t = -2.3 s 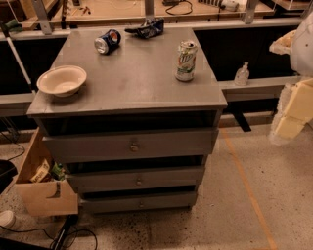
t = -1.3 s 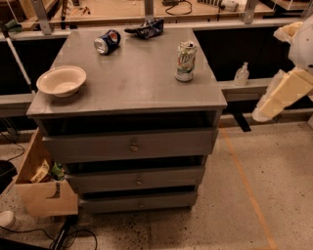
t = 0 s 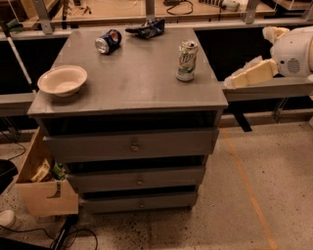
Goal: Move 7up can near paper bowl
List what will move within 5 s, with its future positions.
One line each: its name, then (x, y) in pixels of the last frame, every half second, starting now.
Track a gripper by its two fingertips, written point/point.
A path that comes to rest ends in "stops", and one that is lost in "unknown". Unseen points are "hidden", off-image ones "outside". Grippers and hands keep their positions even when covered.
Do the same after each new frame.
silver and green 7up can: (186, 61) (186, 61) (186, 61) (186, 61) (186, 61) (186, 61) (186, 61) (184, 59) (181, 53) (177, 48) (166, 45)
robot gripper with yellow fingers: (227, 84)/(265, 31) (219, 81)/(255, 32) (208, 74)/(242, 32) (198, 67)/(228, 34) (190, 65)/(218, 37) (183, 68)/(209, 41) (178, 64)/(194, 45) (174, 57)/(181, 46) (170, 52)/(177, 40) (167, 46)/(174, 34) (155, 44)/(163, 31)

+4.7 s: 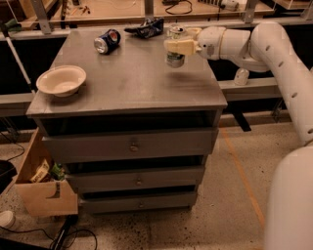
silver and green 7up can: (176, 46) (161, 45) (146, 44) (131, 53) (118, 79) (111, 84) (109, 85) (107, 84) (106, 83) (105, 83) (104, 82)
robot gripper with yellow fingers: (166, 44)/(173, 32) (150, 44)/(157, 31) (134, 43)/(142, 30) (119, 52)/(127, 38) (104, 79)/(112, 62) (97, 85)/(106, 68) (95, 87)/(104, 70) (94, 86)/(102, 69) (92, 85)/(101, 68) (91, 85)/(100, 68) (90, 93)/(107, 65)

